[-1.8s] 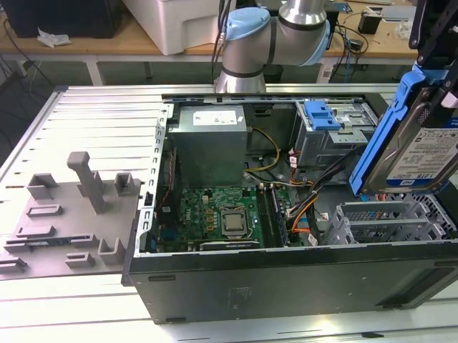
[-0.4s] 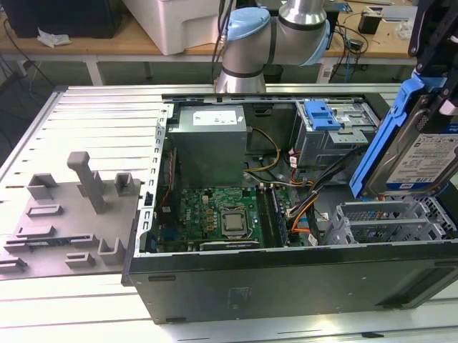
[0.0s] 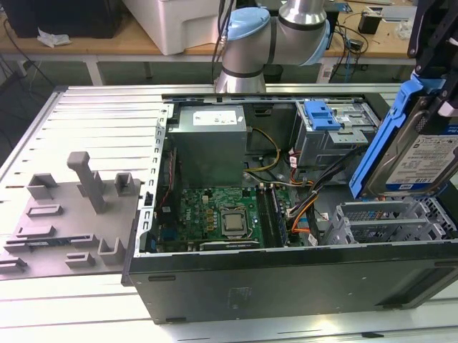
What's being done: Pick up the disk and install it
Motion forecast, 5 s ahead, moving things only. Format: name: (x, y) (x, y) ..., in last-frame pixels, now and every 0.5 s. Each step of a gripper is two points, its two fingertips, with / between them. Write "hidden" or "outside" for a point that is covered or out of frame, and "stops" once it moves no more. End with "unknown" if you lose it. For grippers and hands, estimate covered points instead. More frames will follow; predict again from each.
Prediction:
hard disk in blue caddy: (420, 142) (419, 146) (417, 149) (417, 152) (415, 154) (414, 156) (412, 159) (411, 161) (411, 162) stops
gripper: (411, 111)/(425, 128) (409, 115)/(423, 133) (407, 119)/(421, 137) (407, 122)/(420, 140) (406, 125)/(419, 142) (404, 127)/(417, 145) (403, 130)/(415, 147) (401, 132)/(414, 150) (400, 134)/(413, 152) stops

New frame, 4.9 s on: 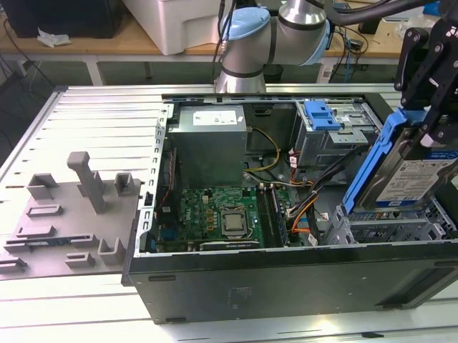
hard disk in blue caddy: (409, 165) (409, 167) (408, 168) (408, 169) (407, 171) stops
gripper: (399, 137)/(411, 154) (398, 138)/(410, 156) (397, 140)/(409, 158) (397, 142)/(409, 159) (396, 144)/(408, 161) (395, 145)/(407, 163) stops

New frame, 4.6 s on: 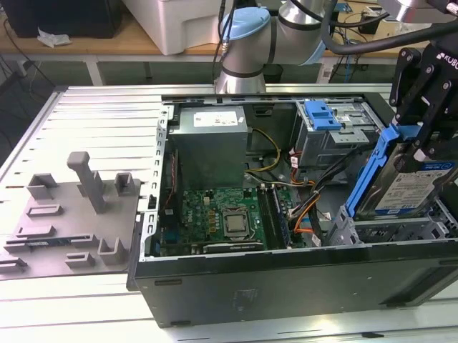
gripper: (394, 150)/(406, 168) (396, 147)/(408, 165) (400, 140)/(412, 158) (401, 139)/(413, 157) (401, 139)/(413, 157) (400, 141)/(412, 158) (400, 142)/(412, 159) (399, 143)/(411, 160) (398, 144)/(410, 161) (398, 145)/(409, 163) (397, 147)/(408, 165)

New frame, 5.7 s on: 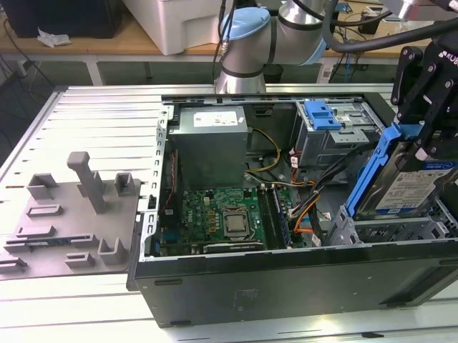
hard disk in blue caddy: (409, 174) (408, 175) (409, 175) (410, 171) (412, 168) (414, 164) stops
gripper: (395, 149)/(407, 167) (394, 151)/(406, 168) (395, 149)/(406, 167) (400, 139)/(413, 157) (403, 135)/(415, 153) stops

